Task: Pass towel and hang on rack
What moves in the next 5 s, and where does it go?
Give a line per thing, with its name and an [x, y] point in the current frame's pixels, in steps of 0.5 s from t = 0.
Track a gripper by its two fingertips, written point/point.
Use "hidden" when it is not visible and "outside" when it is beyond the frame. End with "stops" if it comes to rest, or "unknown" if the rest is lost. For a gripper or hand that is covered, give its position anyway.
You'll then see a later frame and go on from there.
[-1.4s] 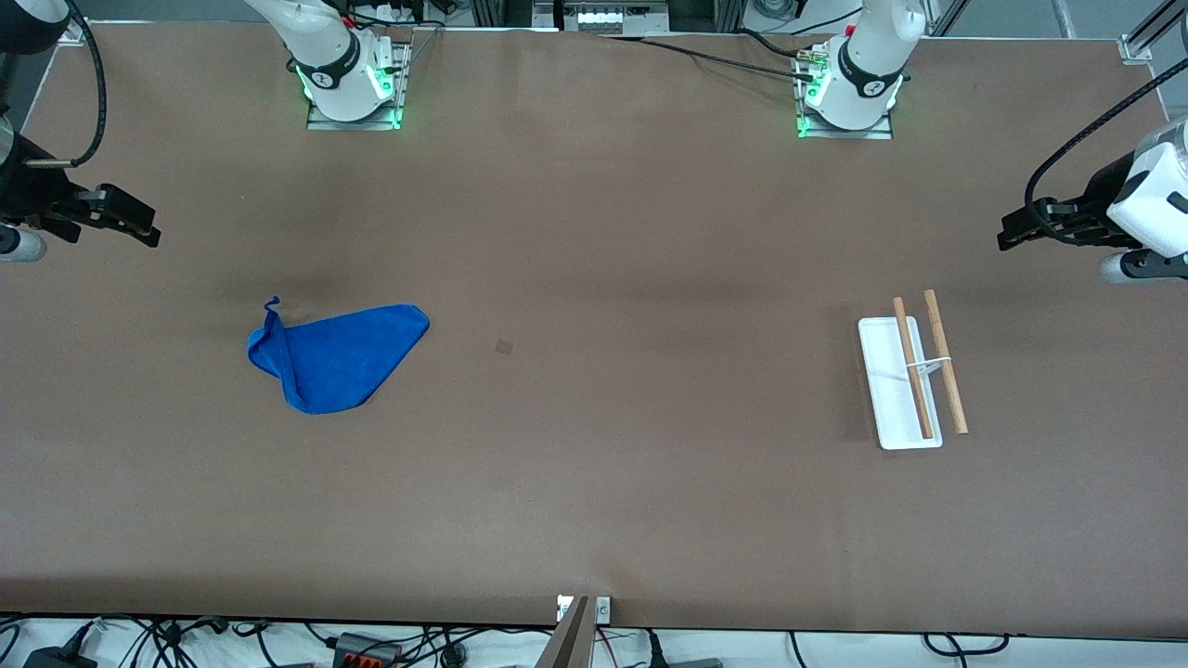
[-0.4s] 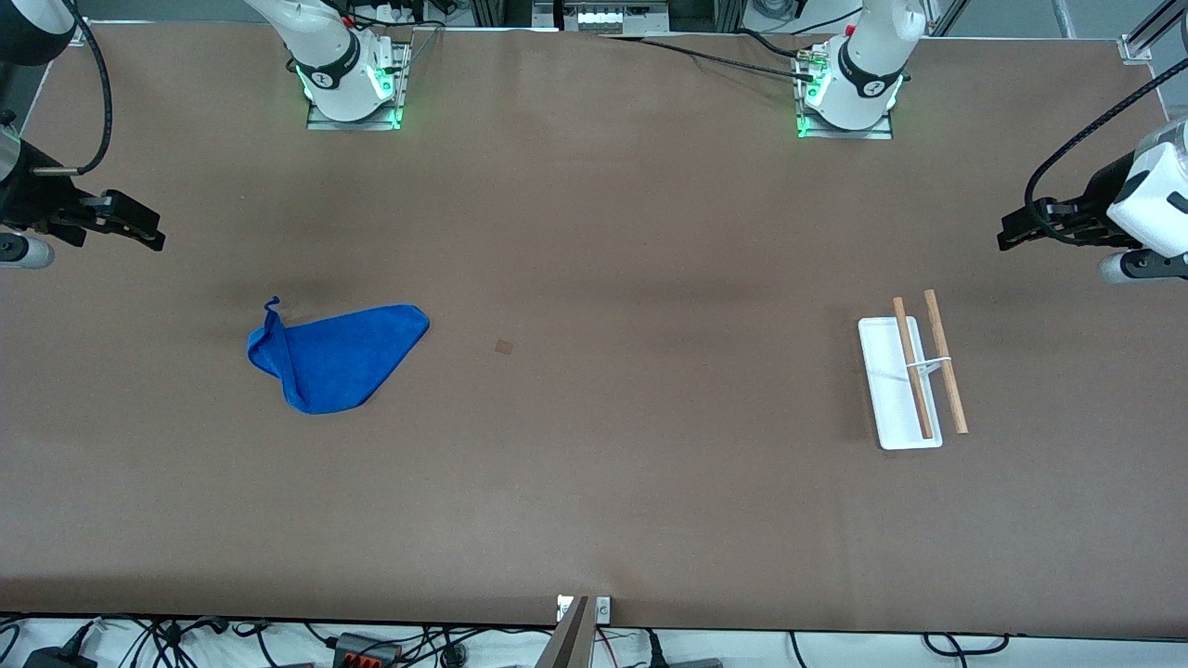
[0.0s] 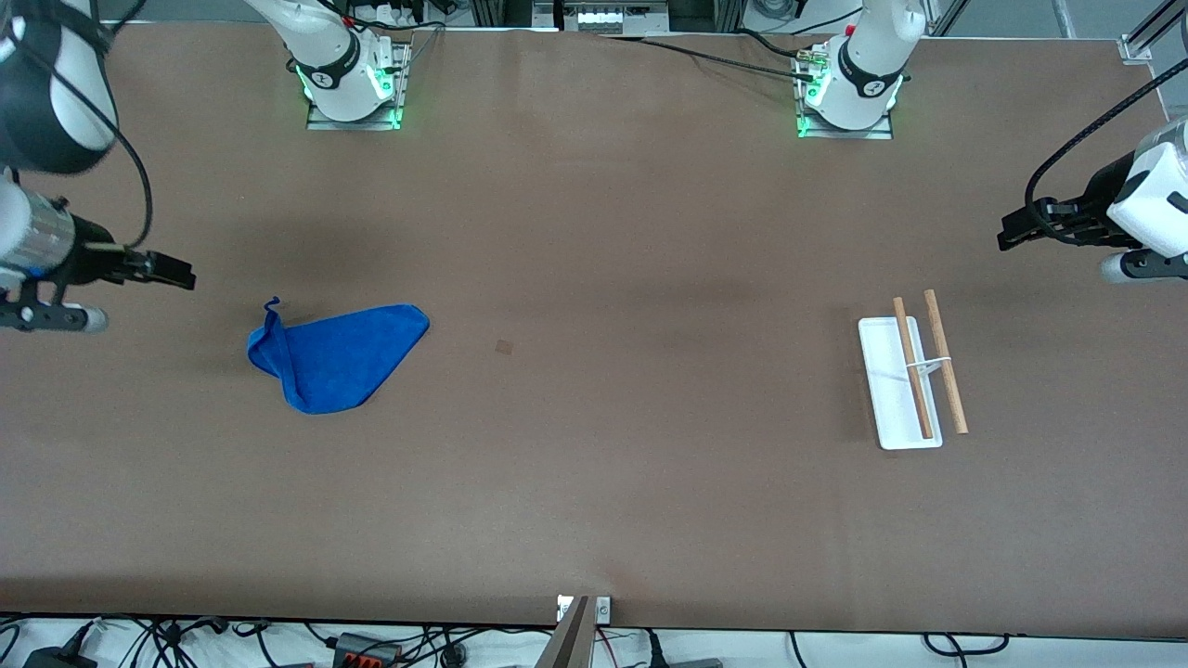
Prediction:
blue towel: [336, 356] [336, 356] [336, 356] [336, 356] [336, 356] [349, 352] [400, 340] [566, 305] [630, 289] [640, 283] [650, 277]
robot's left gripper: [1003, 243]/[1072, 239] [1003, 243]/[1073, 239] [1003, 243]/[1073, 239] [1003, 243]/[1073, 239] [1003, 243]/[1073, 239] [1003, 243]/[1073, 239] [1004, 243]/[1074, 239] [1007, 246]/[1076, 241] [971, 254]/[1034, 253] [884, 263]/[932, 278] [777, 272]/[812, 315]
robot's right gripper: [125, 278]/[189, 283] [195, 303]/[248, 312] [234, 310]/[278, 322] [248, 309]/[285, 320] [268, 311]/[280, 314] [268, 312]/[269, 312] [354, 296]/[355, 295] [546, 249]/[548, 249] [639, 221]/[640, 220] [670, 211]/[672, 210] [676, 206]/[677, 205]

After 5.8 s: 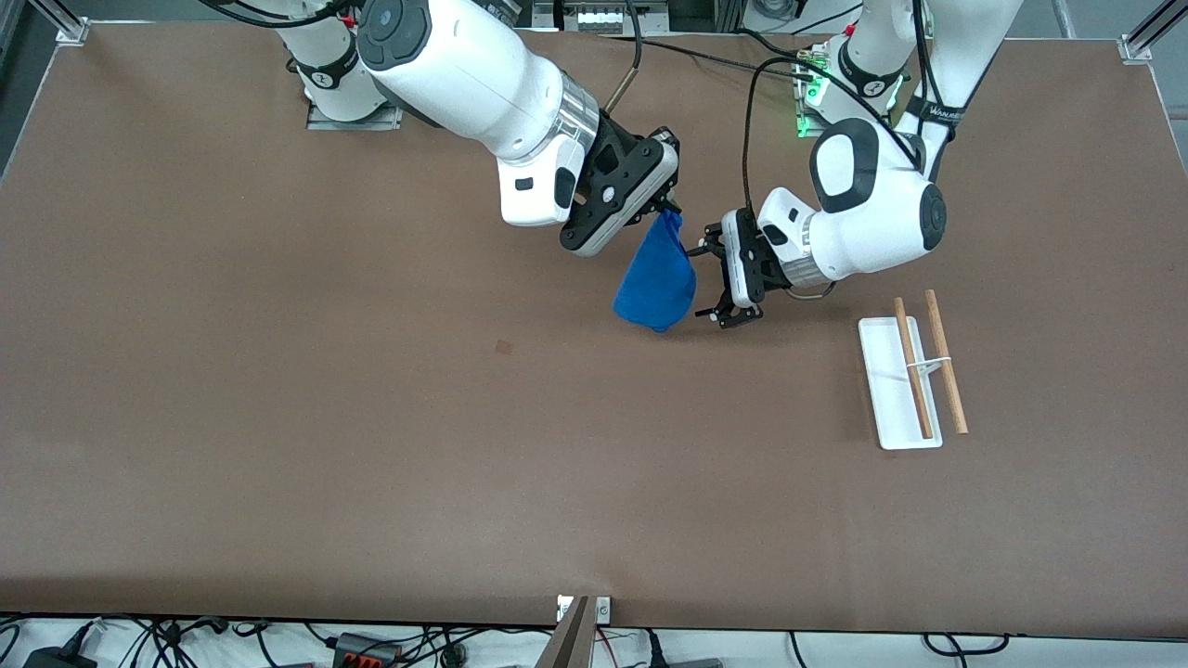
blue towel: [655, 280] [660, 284] [650, 283] [644, 287] [674, 295] [750, 311] [851, 316] [961, 307] [993, 328] [1021, 351] [1014, 358]
robot's left gripper: [690, 258]/[699, 313] [690, 262]/[697, 318] [665, 269]/[670, 324] [640, 294]/[643, 318] [666, 321]/[666, 324] [753, 335]/[753, 338] [865, 325]/[866, 328] [984, 315]/[985, 318] [1016, 318]/[1018, 320] [1035, 323]/[1036, 325] [1032, 326]/[1034, 329]
robot's right gripper: [672, 212]/[673, 211] [672, 212]/[673, 211] [672, 212]/[673, 211] [672, 212]/[673, 211] [664, 222]/[676, 210] [597, 272]/[649, 229] [444, 333]/[508, 302] [227, 388]/[298, 382] [211, 374]/[282, 379] [107, 339]/[176, 349] [40, 301]/[114, 311]

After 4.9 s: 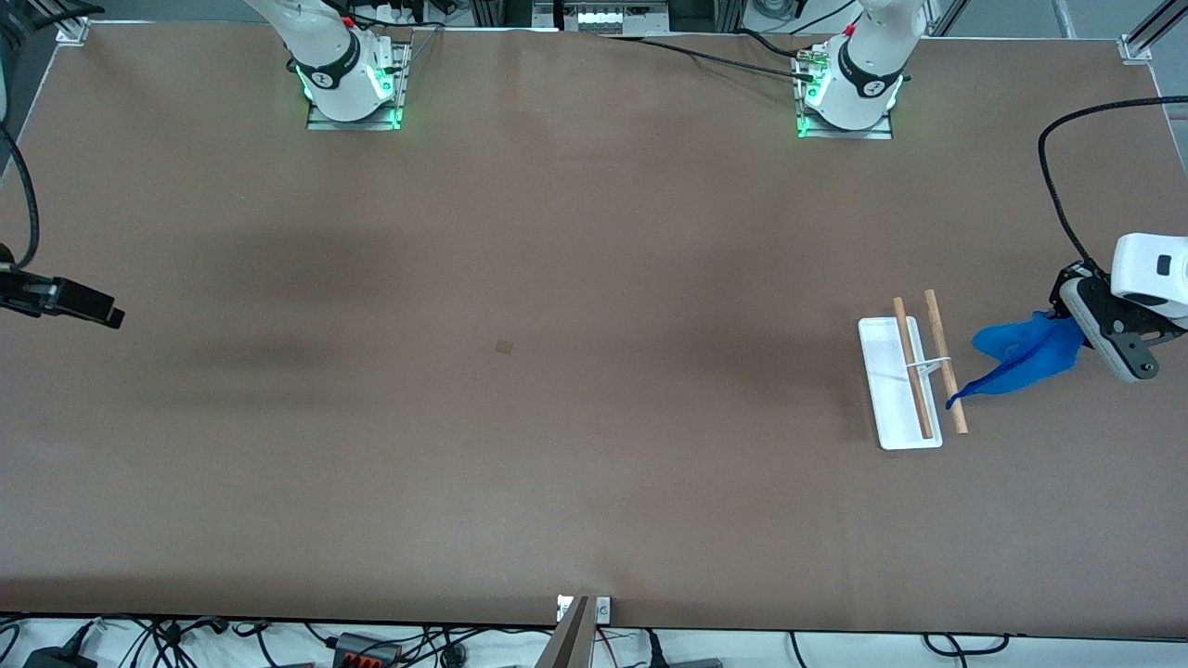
blue towel: [1023, 354] [982, 372] [953, 369] [935, 351] [932, 357] [932, 362] [920, 358] [900, 351] stops
robot's left gripper: [1041, 322]/[1043, 325] [990, 348]/[991, 351] [960, 326]/[962, 329] [951, 315]/[953, 318] [940, 326]/[942, 328] [946, 329]/[950, 334] [942, 315]/[968, 351] [966, 295]/[999, 345] [971, 297]/[1006, 346] [994, 292]/[1040, 337] [1010, 261]/[1072, 297]
robot's right gripper: [45, 309]/[117, 319] [69, 283]/[140, 291] [89, 247]/[159, 251] [83, 244]/[154, 247] stops

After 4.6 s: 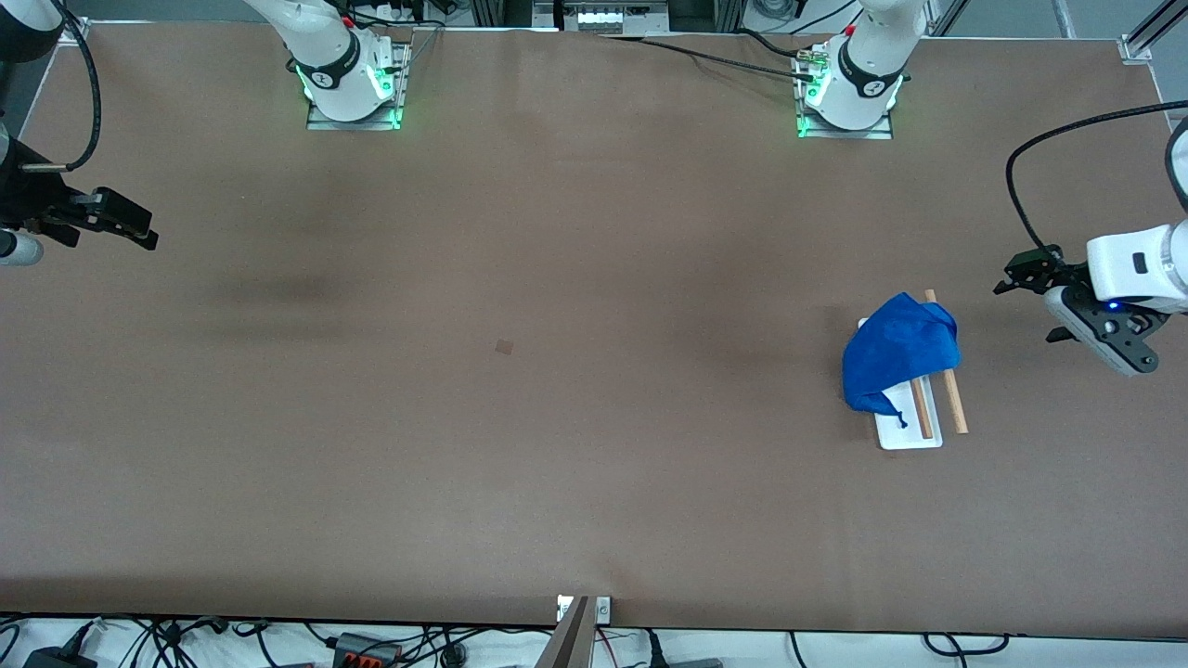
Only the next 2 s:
robot's left gripper: [1000, 290]/[1048, 334] [1010, 257]/[1077, 289] [999, 252]/[1071, 268] [985, 241]/[1055, 250] [985, 240]/[1053, 249]

